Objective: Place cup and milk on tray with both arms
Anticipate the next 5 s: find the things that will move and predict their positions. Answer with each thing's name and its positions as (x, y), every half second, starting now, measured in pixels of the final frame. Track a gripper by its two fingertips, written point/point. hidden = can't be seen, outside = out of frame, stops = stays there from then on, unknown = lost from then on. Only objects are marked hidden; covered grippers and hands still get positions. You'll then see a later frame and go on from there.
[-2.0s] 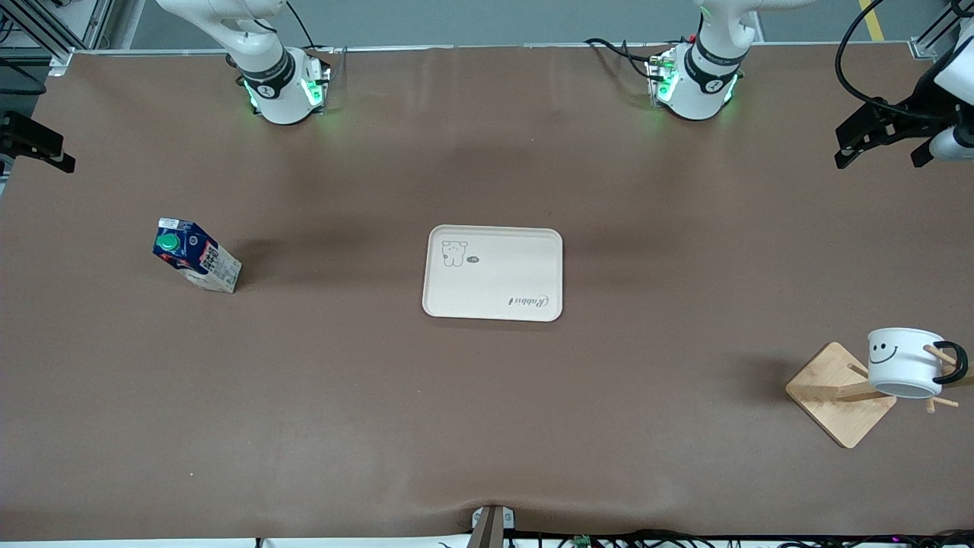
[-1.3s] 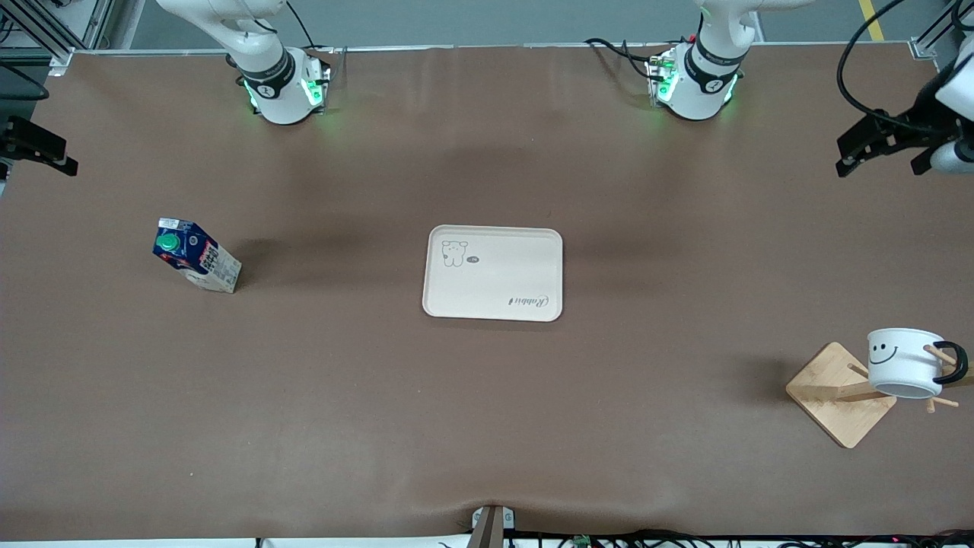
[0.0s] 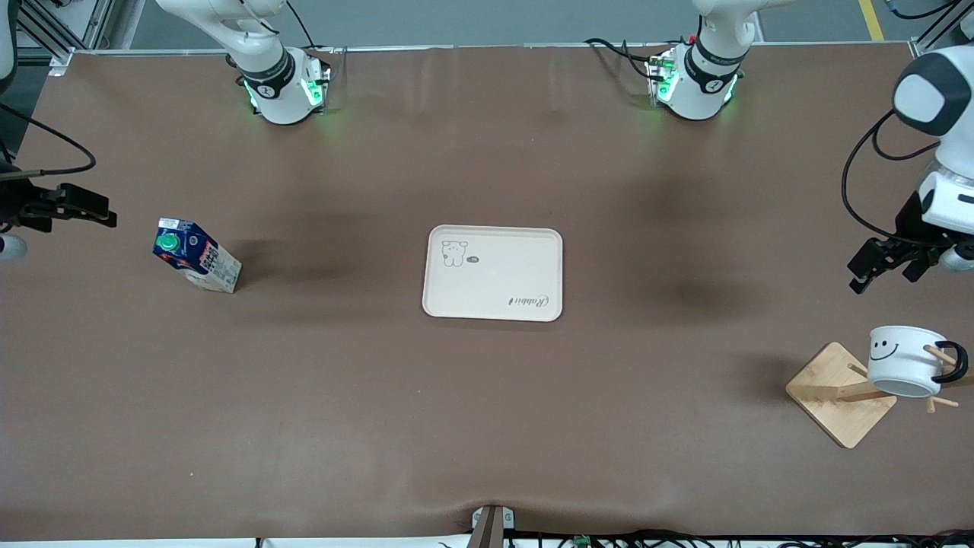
robot's left gripper: (857, 290)/(905, 280) (863, 298)/(908, 286) (863, 302)/(905, 288) (865, 311)/(907, 298) (860, 328)/(904, 316) (855, 338)/(899, 328) (856, 342)/(893, 333) (868, 352)/(904, 345) (869, 359)/(889, 356) (868, 363)/(876, 362) (863, 366)/(868, 366)
robot's right gripper: (51, 225)/(112, 220) (70, 243)/(126, 240) (94, 246)/(144, 245) (129, 250)/(175, 250) (144, 232)/(187, 235) (154, 227)/(197, 231) (158, 228)/(200, 233) (157, 229)/(198, 235) (155, 230)/(196, 236) (159, 230)/(196, 236) (165, 231)/(192, 236)

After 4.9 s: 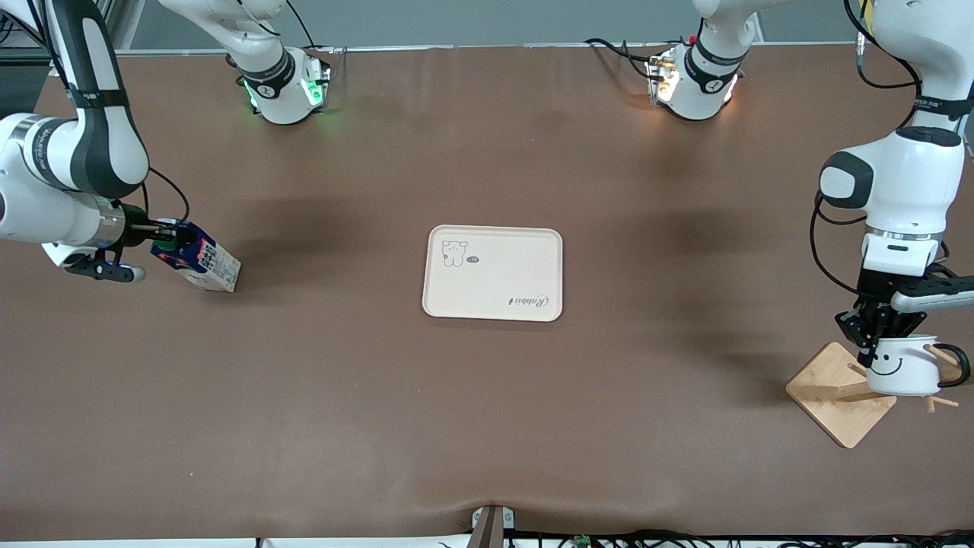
blue and white milk carton: (196, 254) (190, 254) (186, 260) (271, 254) (357, 250) (415, 251) (437, 253) (447, 254) stops
white smiley mug: (910, 365) (904, 368) (898, 350) (895, 340) (888, 331) (842, 321) (750, 311) (653, 295) (598, 277) (577, 269) (569, 267)
robot's left gripper: (866, 366)/(871, 365) (862, 366)/(866, 365) (861, 350)/(864, 349) (853, 338)/(856, 338) (855, 326)/(859, 326) (821, 310)/(825, 310) (729, 295)/(733, 295) (626, 282)/(630, 282) (565, 265)/(568, 266) (548, 259)/(551, 259) (543, 260)/(546, 260)
robot's right gripper: (164, 231)/(192, 236) (155, 228)/(183, 233) (149, 234)/(182, 236) (210, 232)/(243, 233) (339, 217)/(372, 218) (413, 211)/(444, 216) (434, 222)/(463, 229) (438, 221)/(467, 227) (436, 223)/(466, 226) (426, 228)/(469, 232) (413, 228)/(458, 233)

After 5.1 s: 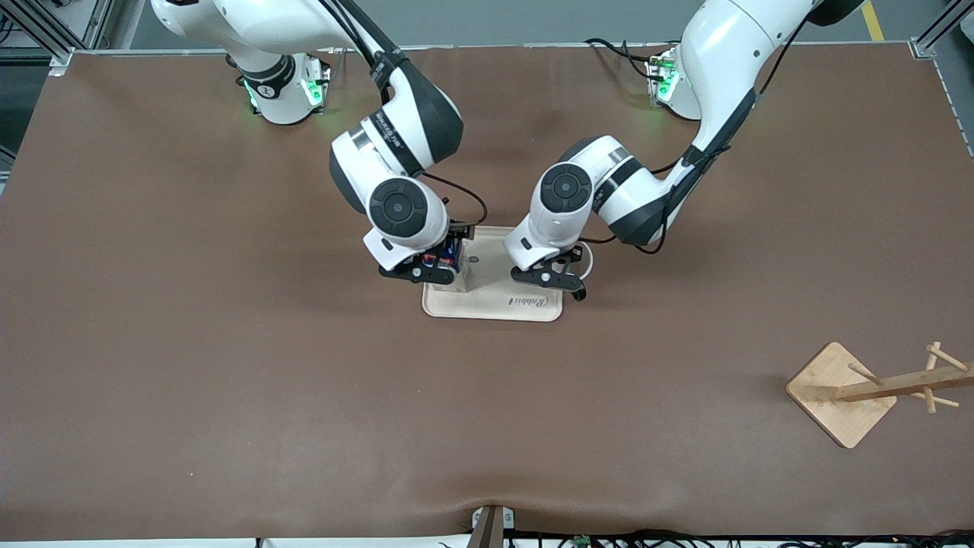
white smiley mug: (568, 266) (556, 264) (547, 263) (541, 262) stops
robot's left gripper: (542, 259)/(545, 259) (528, 250)/(530, 250) (522, 259)/(524, 259) (516, 255)/(519, 256) (504, 256)/(534, 266) (528, 262)/(574, 270) (618, 284)/(674, 280) (696, 285)/(754, 273) (732, 266)/(793, 252) (784, 244)/(850, 237) (820, 205)/(888, 202)
robot's right gripper: (414, 227)/(458, 232) (398, 224)/(444, 232) (304, 252)/(353, 268) (128, 262)/(187, 274) (79, 204)/(140, 202) (70, 194)/(132, 193) (49, 189)/(112, 190) stops

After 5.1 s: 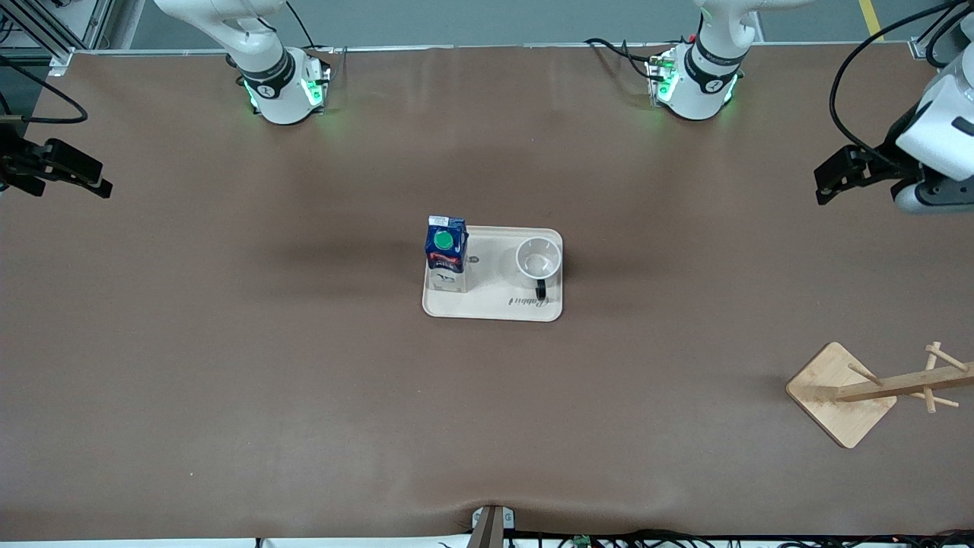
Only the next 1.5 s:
robot's left gripper: (820, 200)/(889, 197) (813, 172)/(880, 170) stops

